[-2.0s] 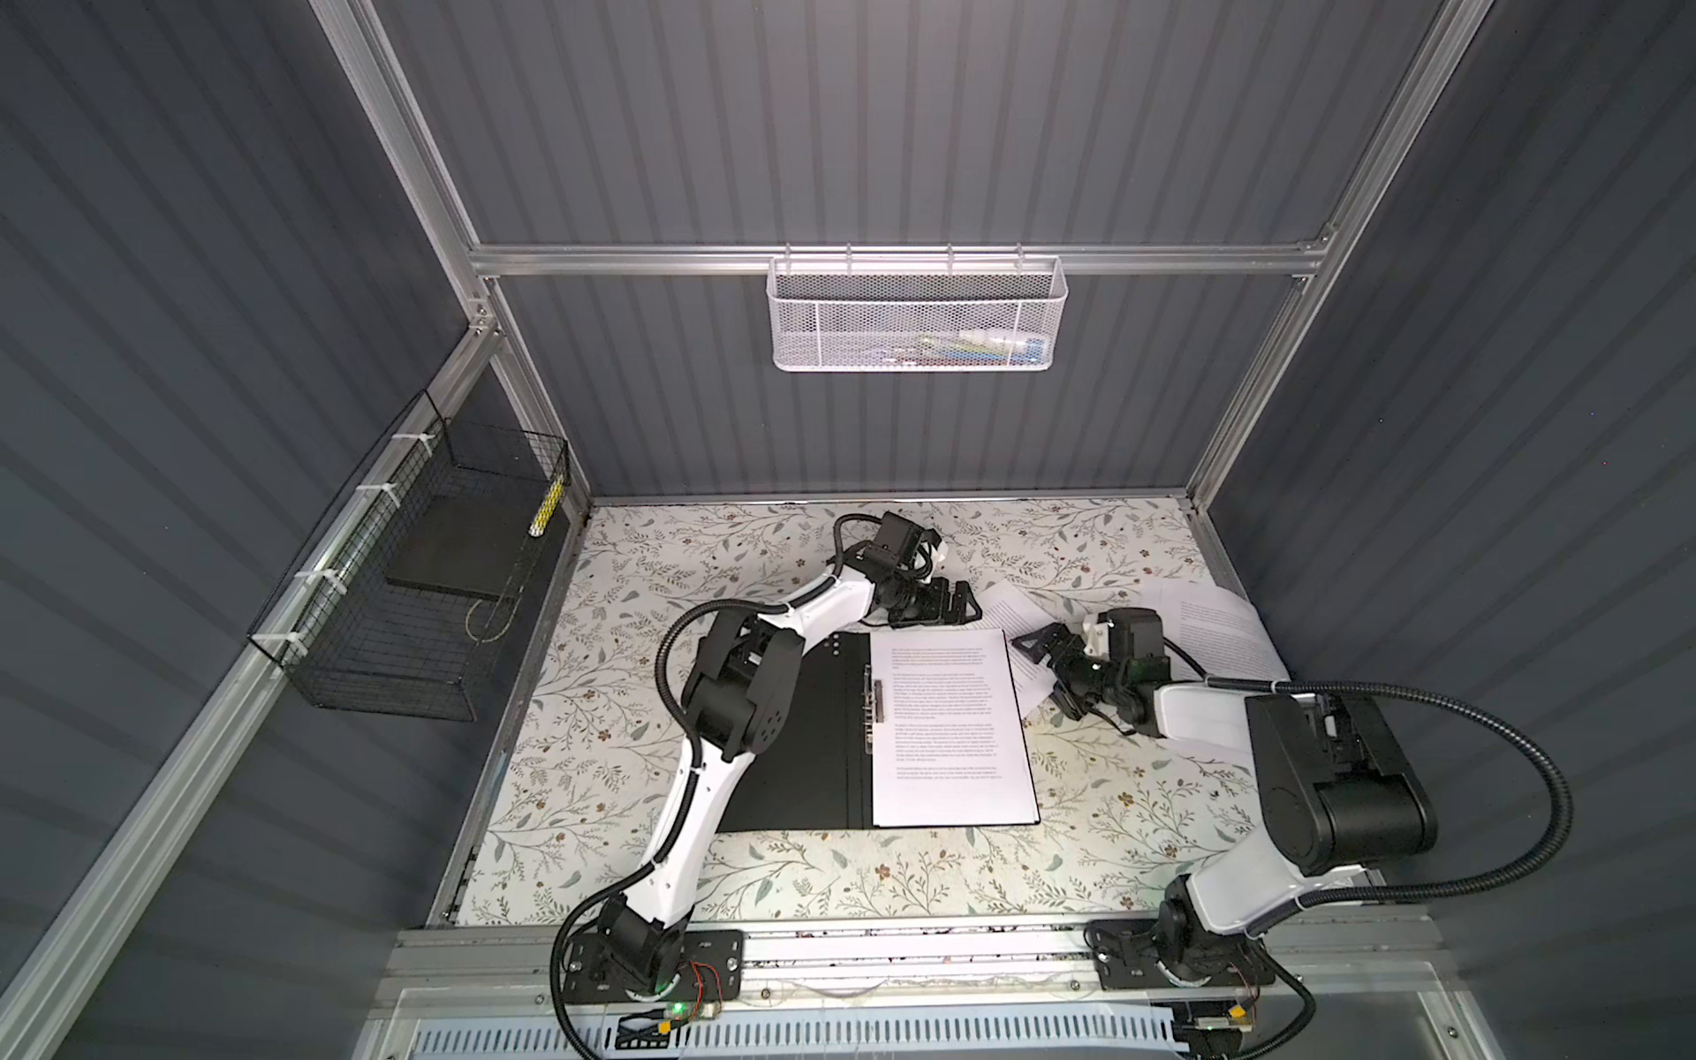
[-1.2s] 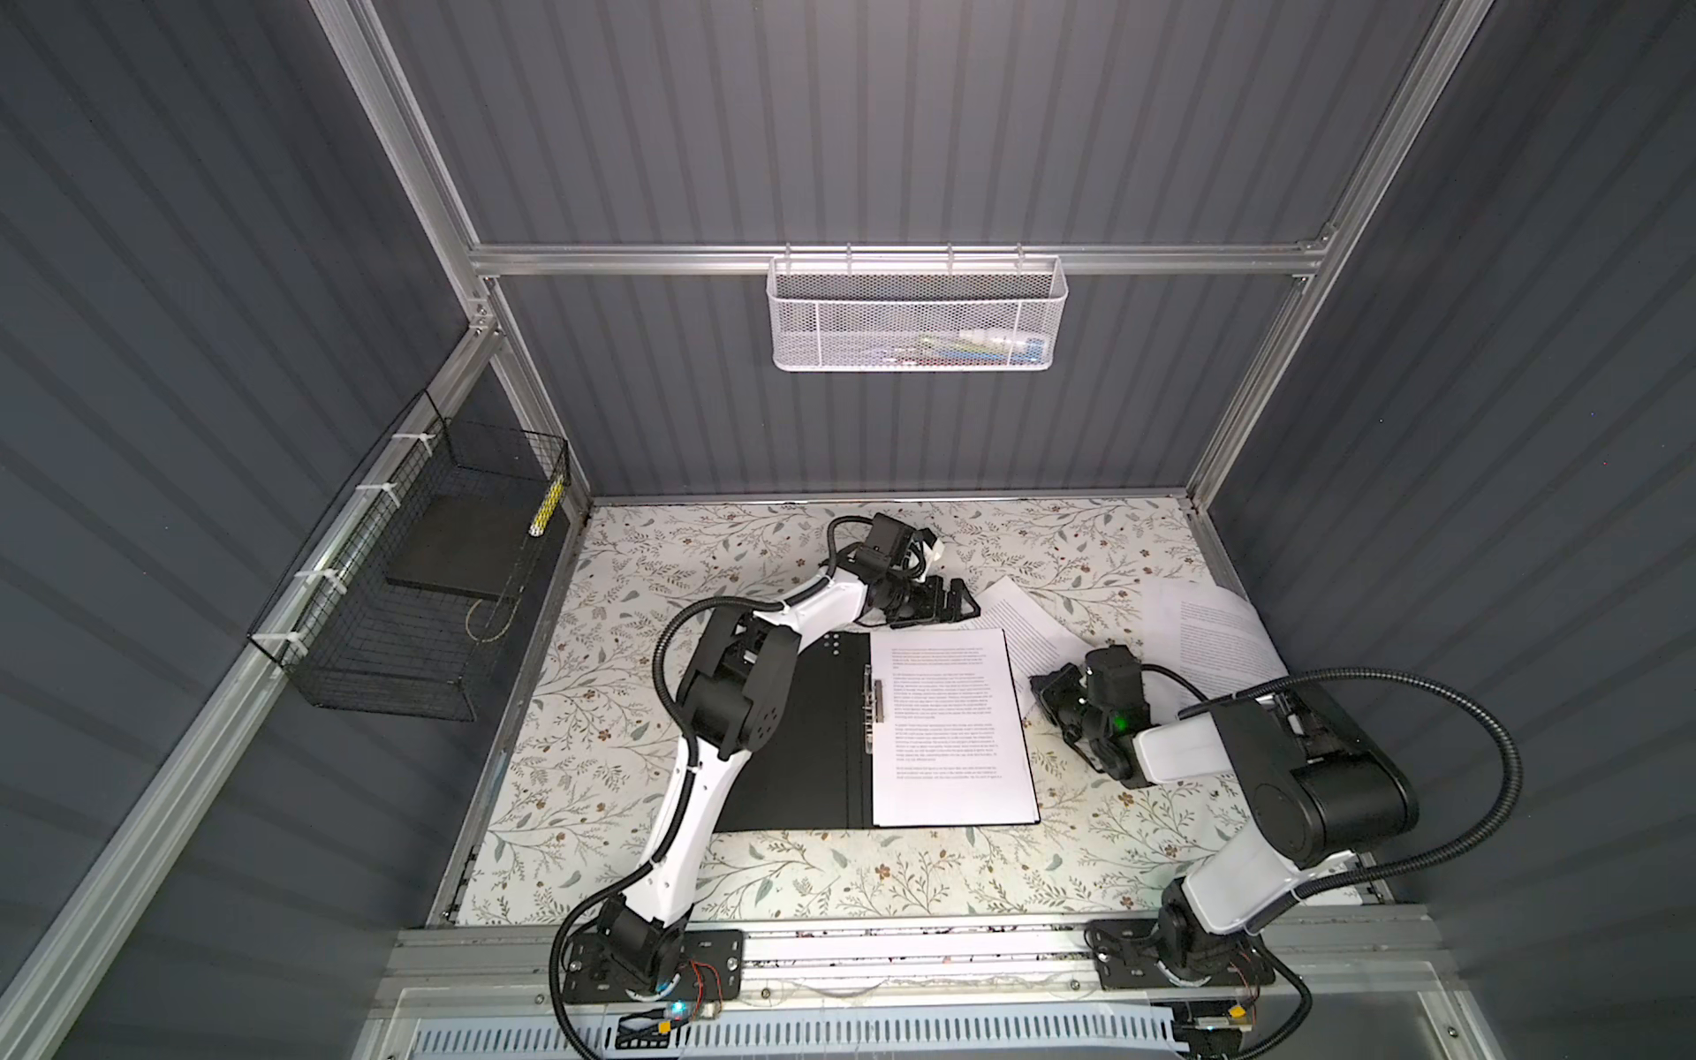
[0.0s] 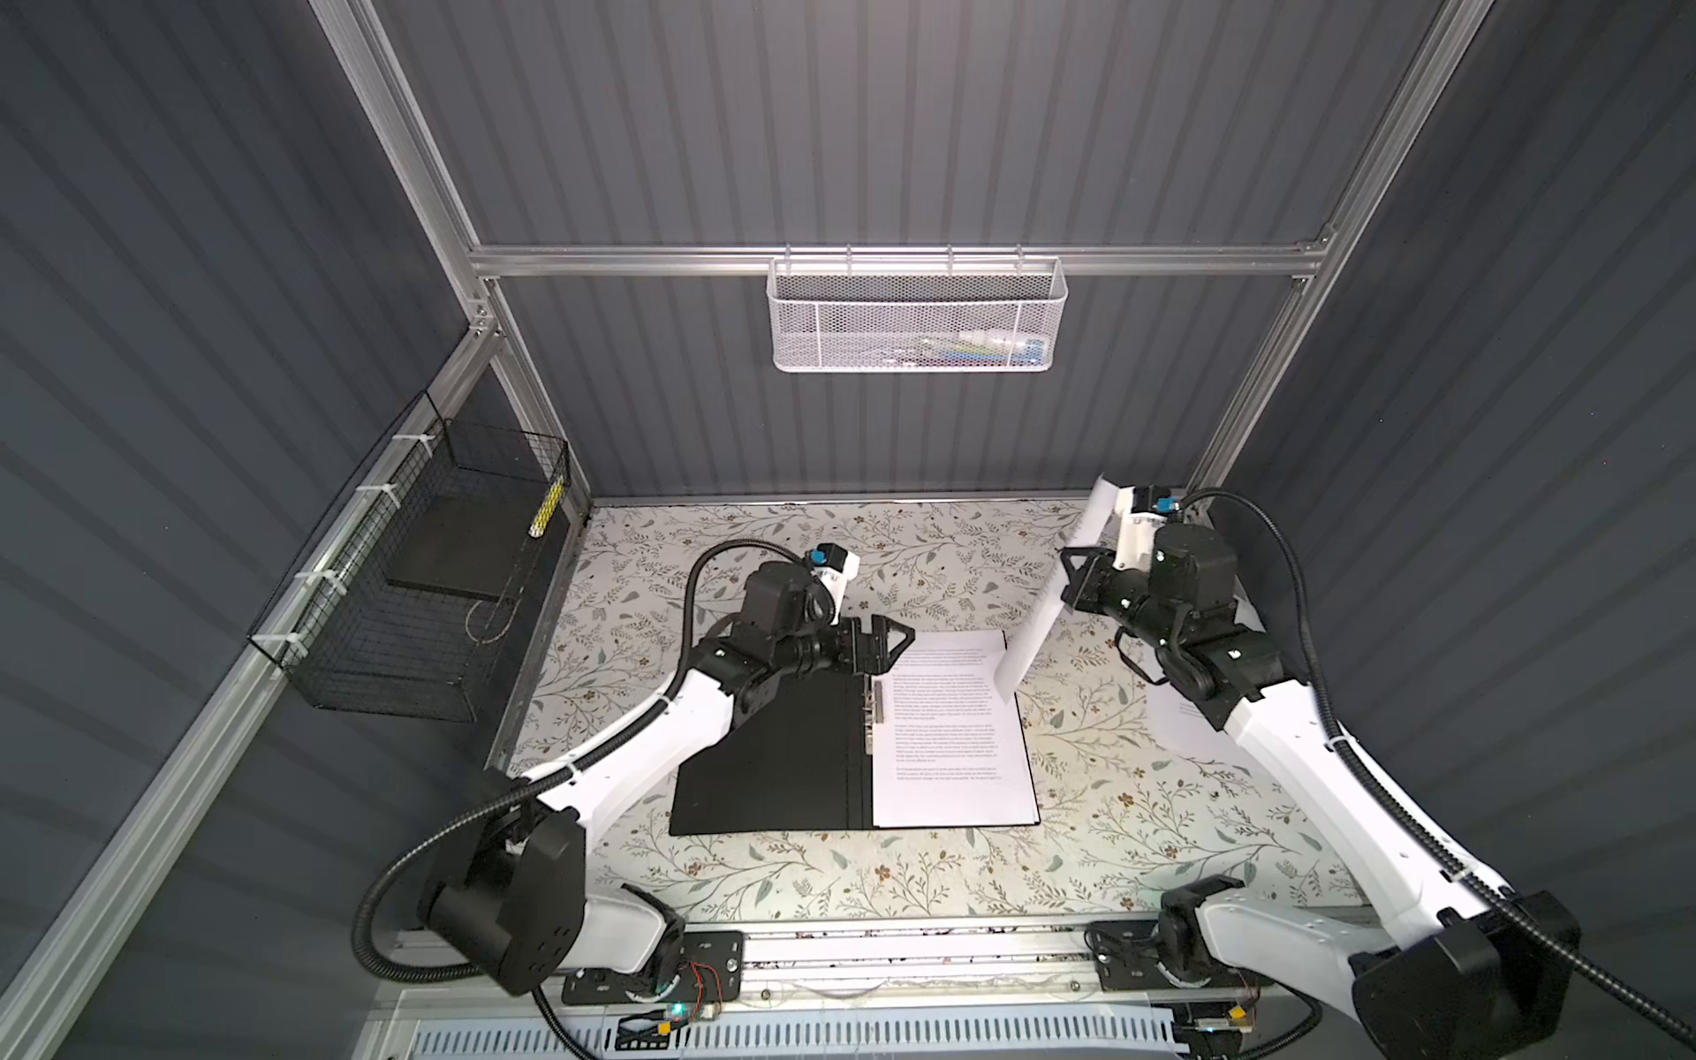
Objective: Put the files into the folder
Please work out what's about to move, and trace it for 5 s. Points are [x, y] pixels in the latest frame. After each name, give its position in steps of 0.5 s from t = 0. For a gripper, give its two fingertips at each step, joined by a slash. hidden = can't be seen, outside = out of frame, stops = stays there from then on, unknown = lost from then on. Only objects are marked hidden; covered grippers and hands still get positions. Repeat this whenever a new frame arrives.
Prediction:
printed paper sheet: [1057, 586] [975, 604] [957, 647] [959, 721] stops
robot's left gripper: [862, 628]/[913, 634] [833, 666]/[883, 685] [828, 661]/[879, 680] [828, 663]/[879, 681] [831, 668]/[883, 684] stops
robot's right gripper: [1063, 552]/[1063, 552] [970, 580]/[970, 580] [1011, 608]/[1011, 608] [1012, 672]/[1012, 672] [993, 666]/[993, 666] [986, 663]/[986, 663] [982, 665]/[982, 665] [978, 667]/[978, 667] [975, 670]/[976, 670] [972, 677]/[979, 678] [962, 674]/[1002, 678]

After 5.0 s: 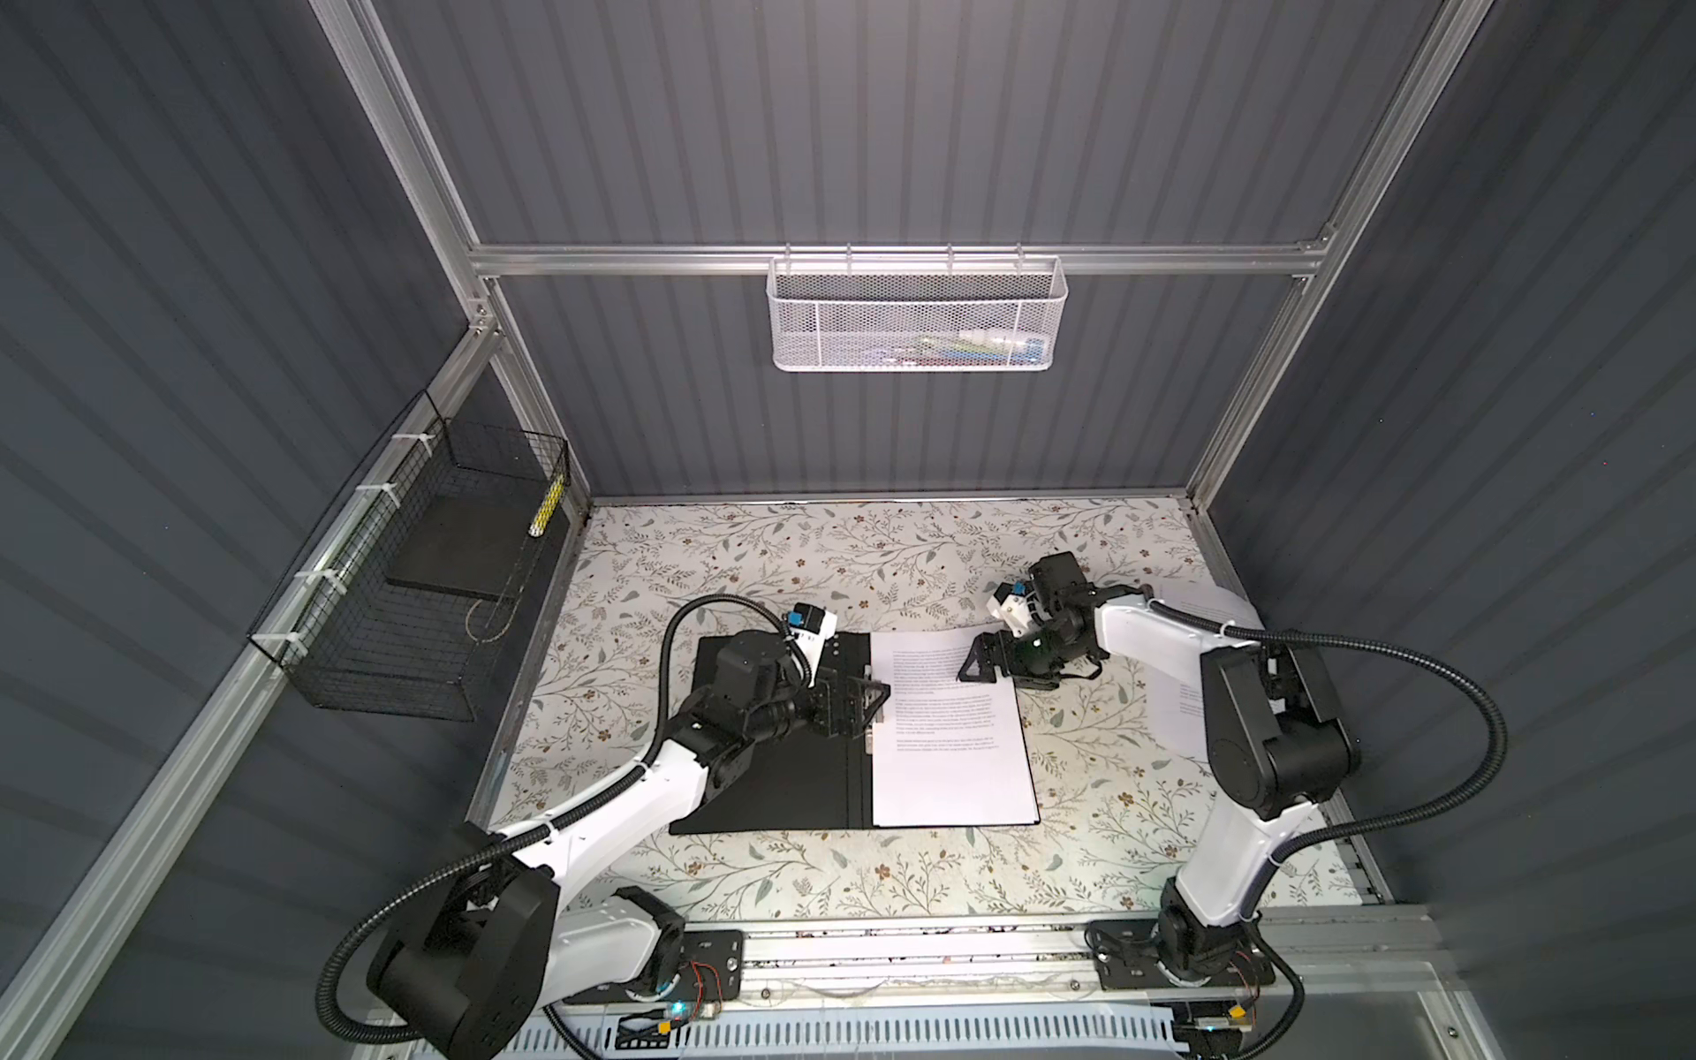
printed paper sheet: [1216, 673] [1216, 673] [1216, 673] [1200, 668] [1174, 678] [1158, 678] [1108, 676] [1089, 665] stops
robot's left gripper: [838, 675]/[888, 690] [840, 677]/[889, 691] [840, 677]/[890, 691] [840, 674]/[889, 689] [839, 673]/[888, 688] [886, 671]/[934, 689] [931, 674]/[981, 694] [991, 686]/[1030, 702] [1043, 673]/[1072, 683] stops
robot's right gripper: [962, 674]/[1002, 678] [1052, 638]/[1109, 656] [1168, 649]/[1216, 694] [1140, 635]/[1173, 684] [1053, 633]/[1087, 675] [1090, 622]/[1124, 666] [1025, 620]/[1057, 660] [1055, 584]/[1087, 620] [1146, 584]/[1178, 629] [1161, 570]/[1190, 616] [1150, 565]/[1177, 611]

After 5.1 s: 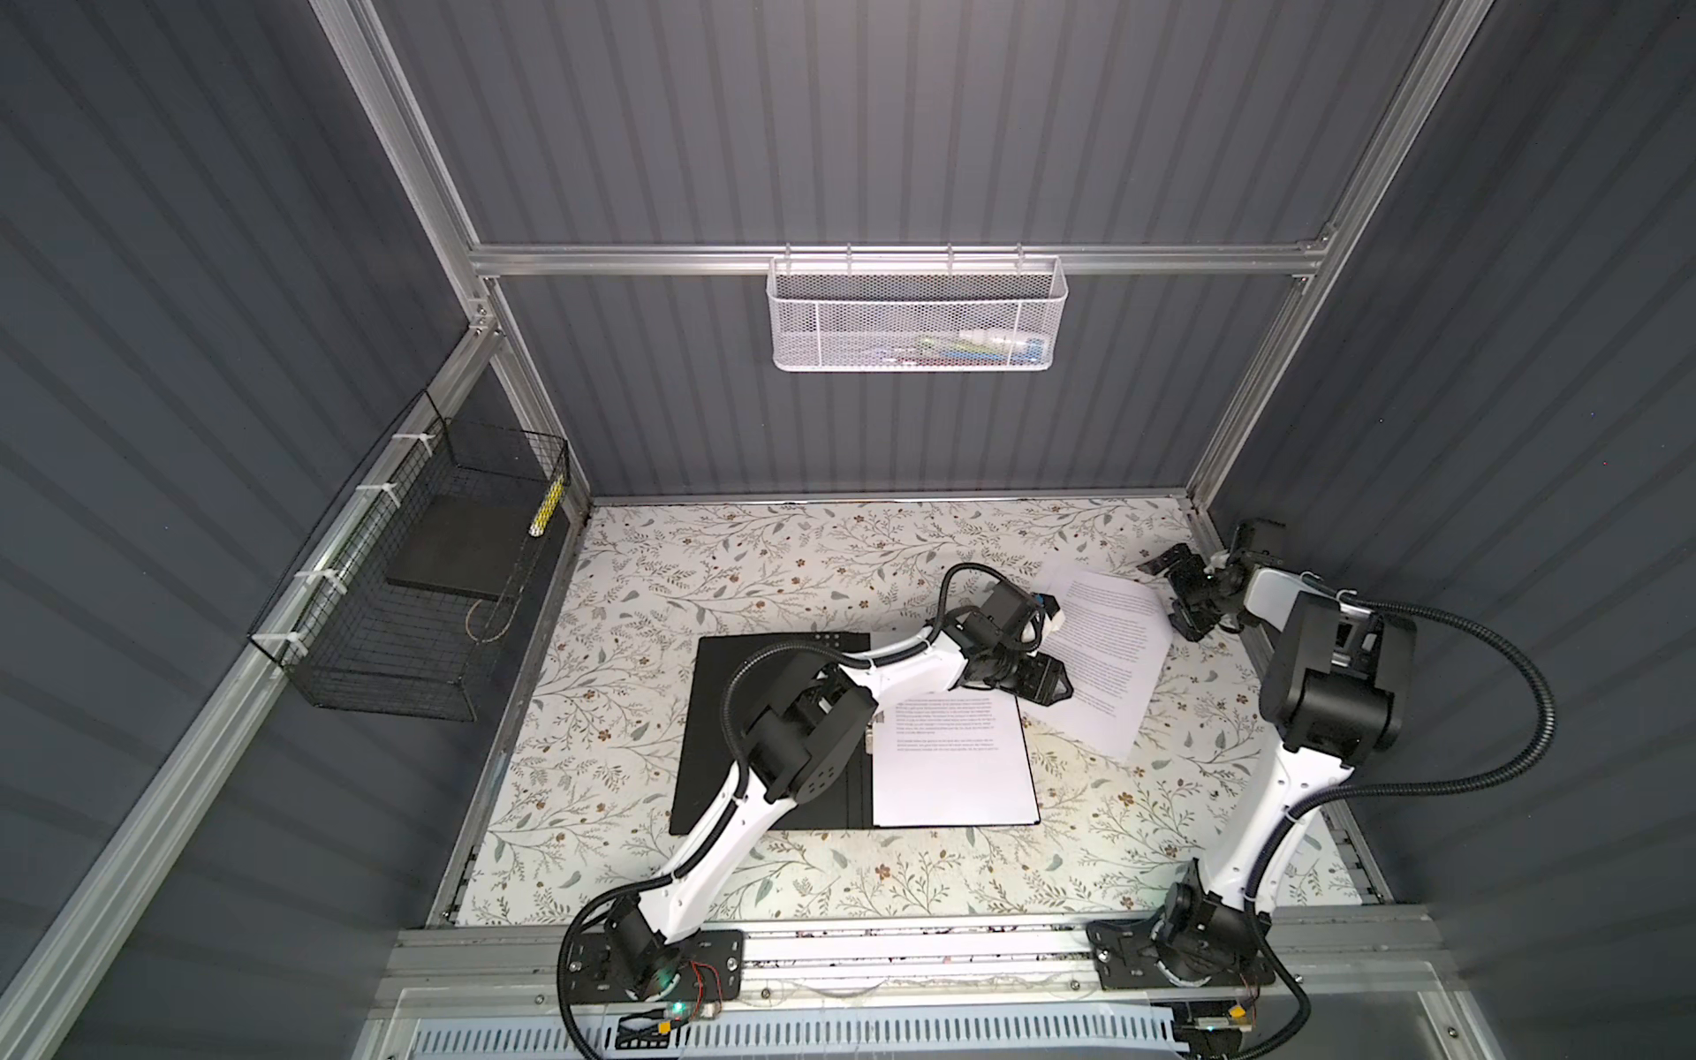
printed paper sheet: [1094, 657] [1094, 649] [1099, 646] [1109, 635] [1133, 608] [1138, 572] [1060, 558] [978, 607] [962, 702] [957, 709] [952, 717]
robot's left gripper: [1044, 684]/[1072, 693] [1047, 683]/[1075, 692] [1048, 682]/[1076, 691] [1051, 679]/[1083, 689] [1044, 555]/[1079, 579] [924, 634]/[973, 663] [850, 659]/[909, 687] [828, 652]/[891, 674] [828, 654]/[890, 676] [827, 661]/[889, 684] [818, 695]/[878, 719]
robot's right gripper: [1144, 565]/[1170, 610] [1126, 588]/[1149, 634] [1130, 616]/[1140, 637] [1139, 636]/[1139, 636] [1154, 597]/[1154, 597] [1138, 554]/[1138, 554] [1037, 546]/[1037, 546] [1022, 584]/[1022, 584] [1007, 677]/[1007, 677] [997, 680]/[997, 680] [989, 692]/[989, 692]

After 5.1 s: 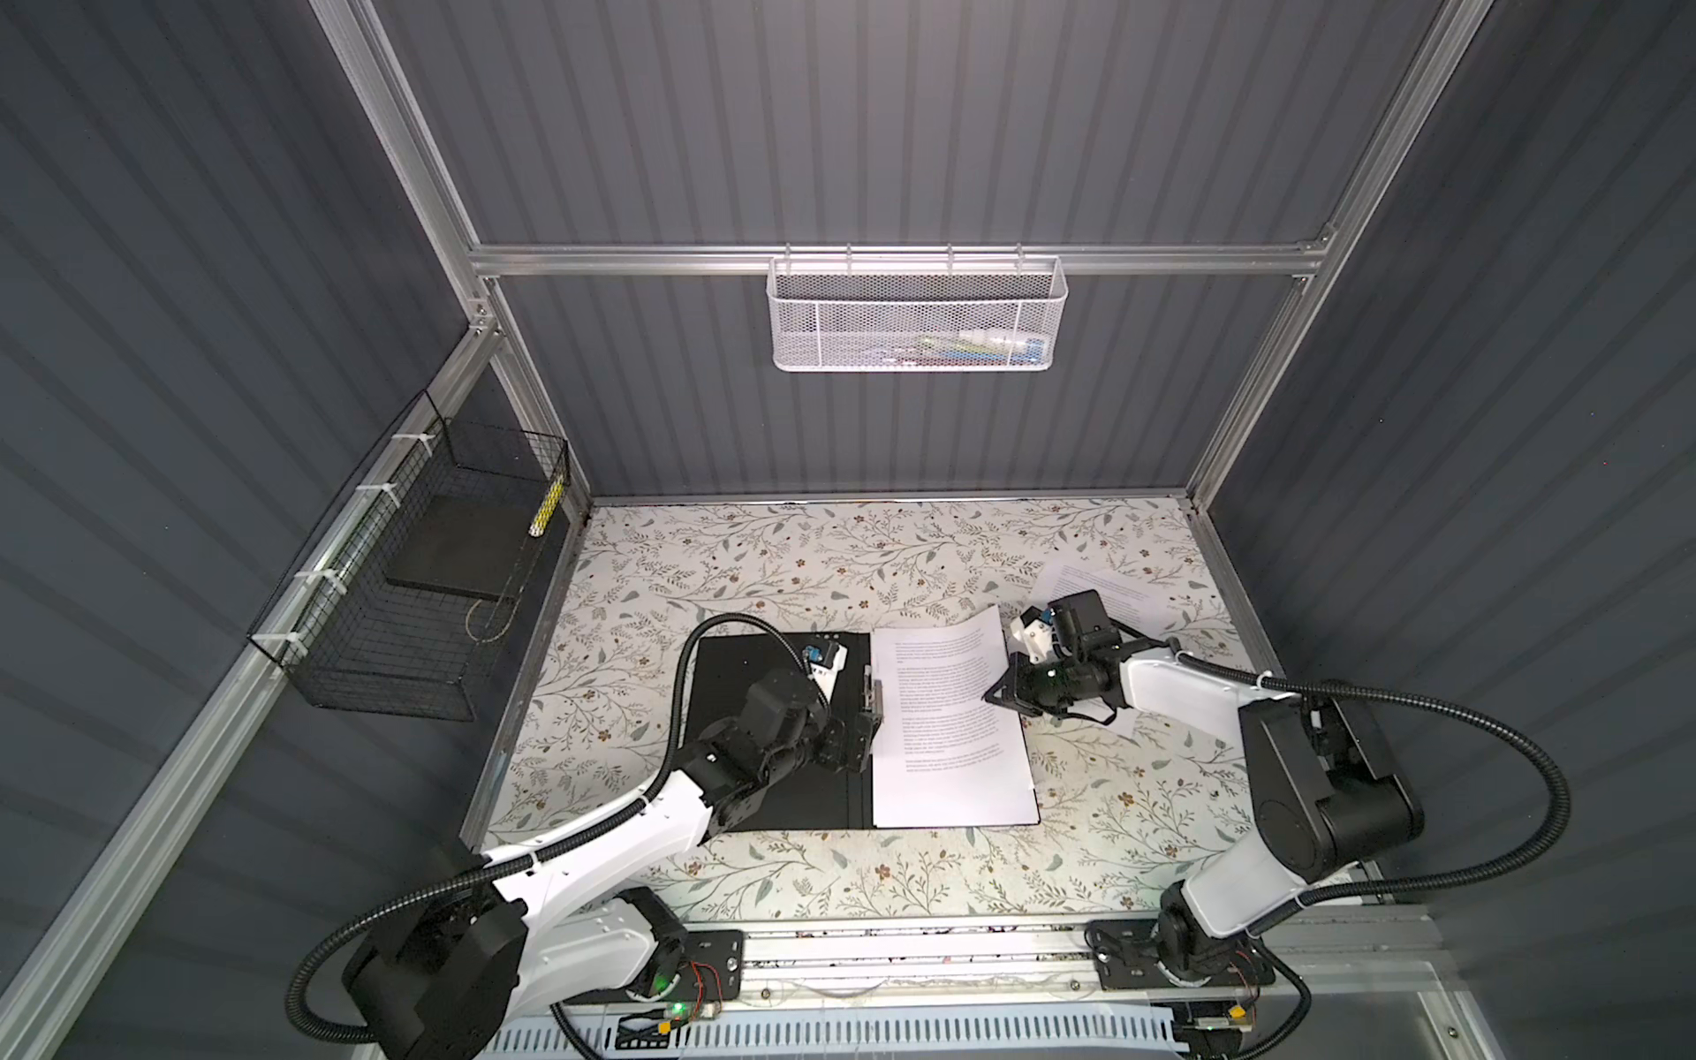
robot's left gripper: [819, 696]/[879, 720] [820, 697]/[880, 721] [820, 698]/[880, 722] [820, 698]/[880, 722] [820, 698]/[880, 722] [821, 698]/[881, 723] [821, 698]/[881, 723] [821, 698]/[881, 723] [821, 699]/[881, 722] [842, 692]/[900, 715] [873, 663]/[931, 683]
robot's right gripper: [988, 694]/[988, 694] [984, 697]/[984, 697] [981, 701]/[981, 701] [975, 704]/[975, 705] [966, 704]/[981, 711] [966, 714]/[993, 724] [974, 704]/[1007, 713] [972, 701]/[1005, 709] [975, 688]/[1030, 700] [1094, 600]/[1144, 631] [1097, 582]/[1136, 620]

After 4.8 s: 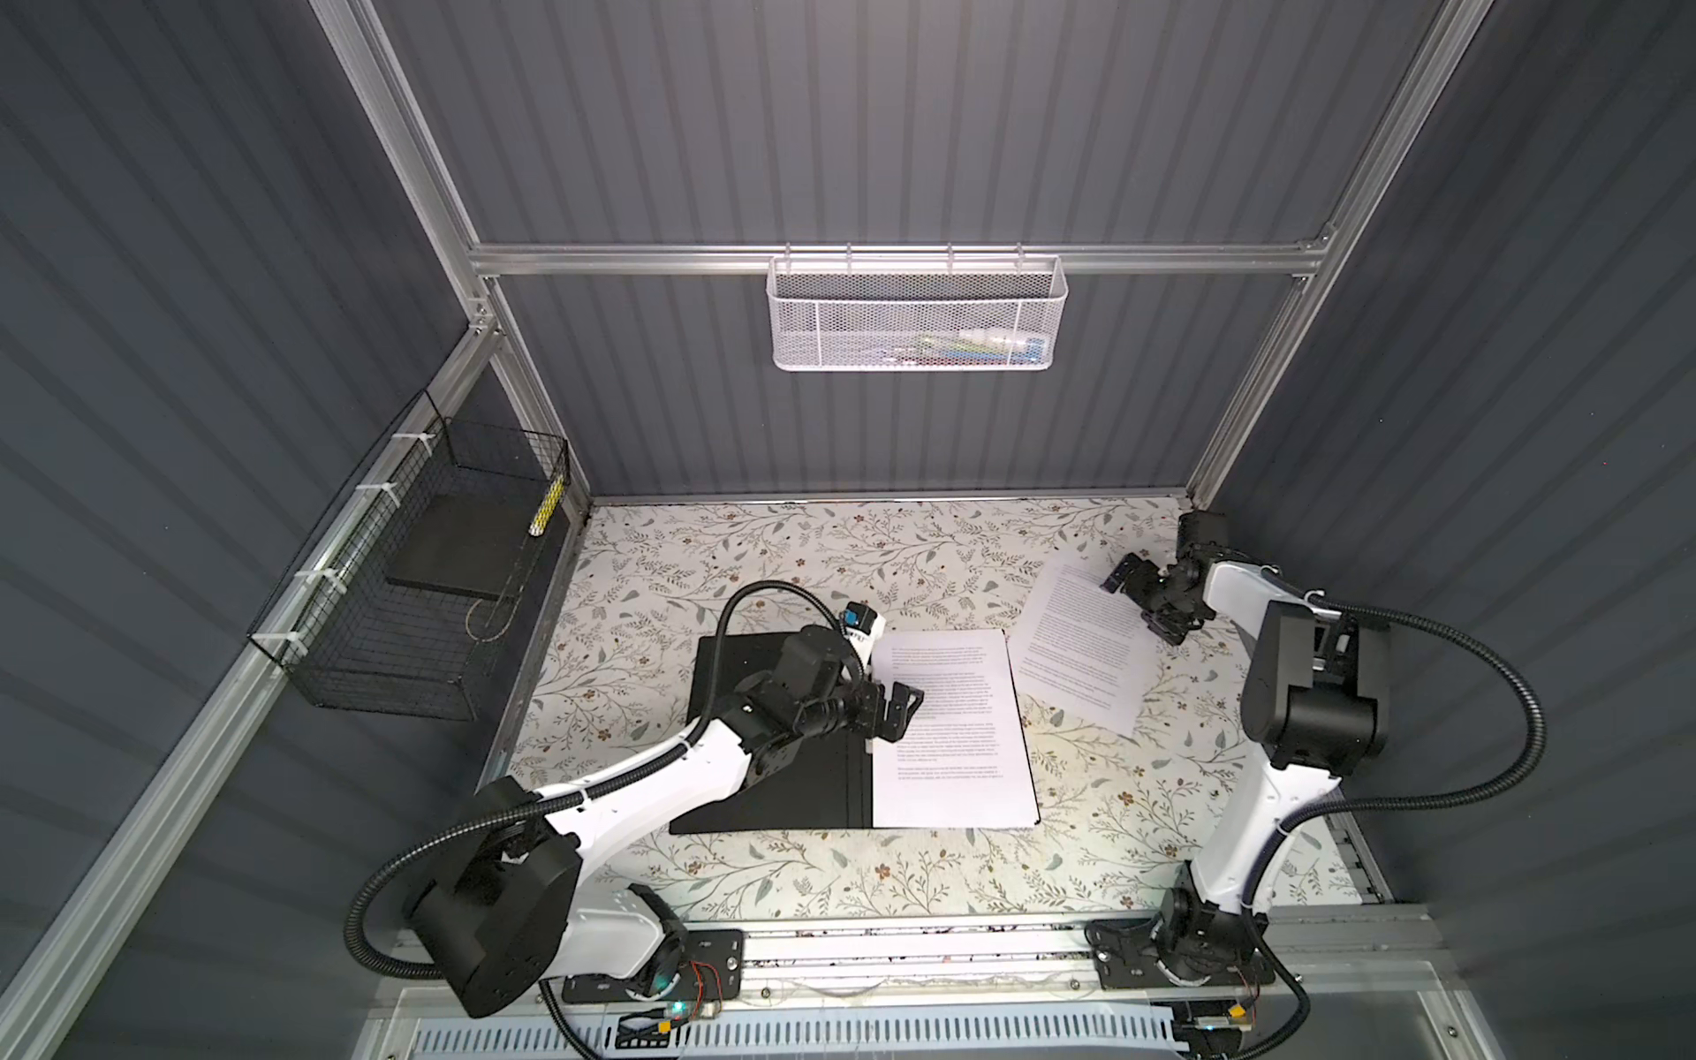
printed paper sheet: [1089, 641] [1076, 641] [1055, 648] [1034, 655] stops
robot's left gripper: [864, 676]/[922, 698] [882, 632]/[943, 651] [915, 626]/[963, 639] [973, 619]/[1000, 626] stops
robot's right gripper: [1107, 583]/[1150, 619] [1083, 580]/[1118, 620] [1024, 603]/[1058, 640] [1069, 571]/[1107, 607] [1075, 574]/[1110, 612] [1071, 569]/[1104, 608] [1058, 573]/[1089, 612] [1068, 572]/[1103, 611] [1062, 571]/[1100, 607] [1046, 585]/[1086, 620] [1069, 578]/[1112, 611]

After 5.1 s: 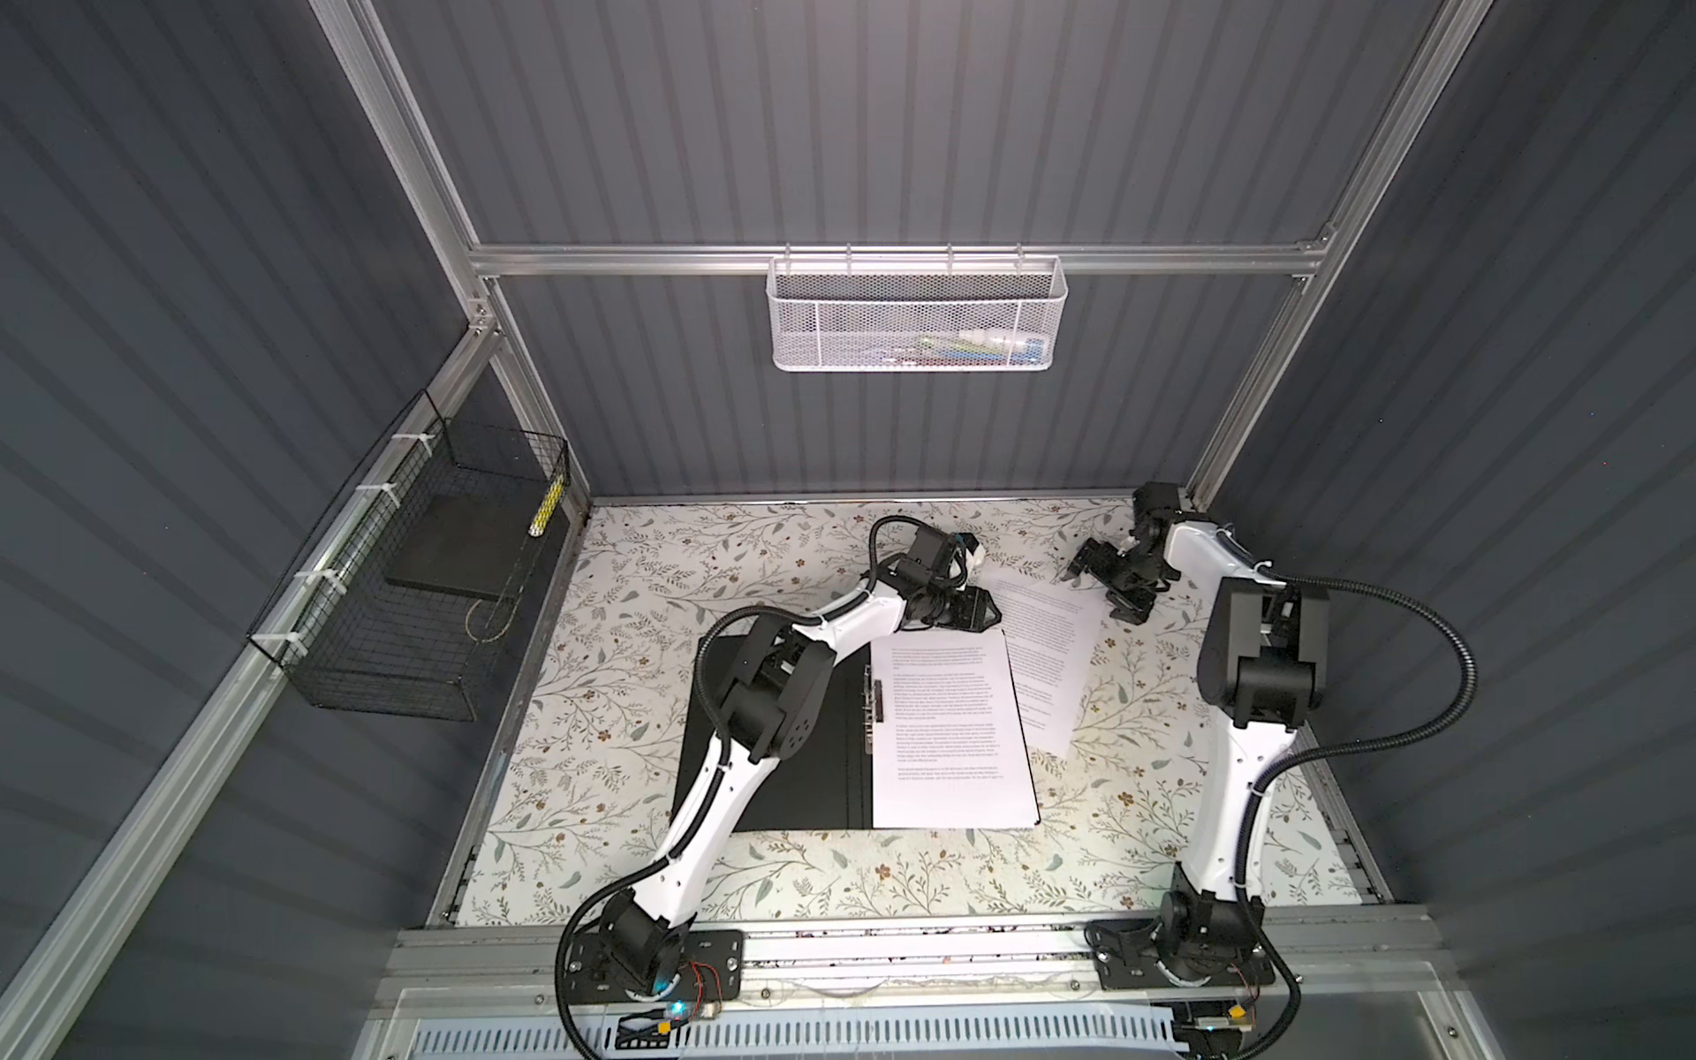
robot's right gripper: [1068, 576]/[1111, 609] [1052, 582]/[1098, 613] [1037, 599]/[1083, 630] [1028, 616]/[1070, 653] [1024, 645]/[1057, 688] [1058, 632]/[1098, 674] [1070, 636]/[1116, 676] [1054, 631]/[1099, 670] [1019, 636]/[1052, 679] [1016, 648]/[1041, 692] [1032, 674]/[1041, 690]

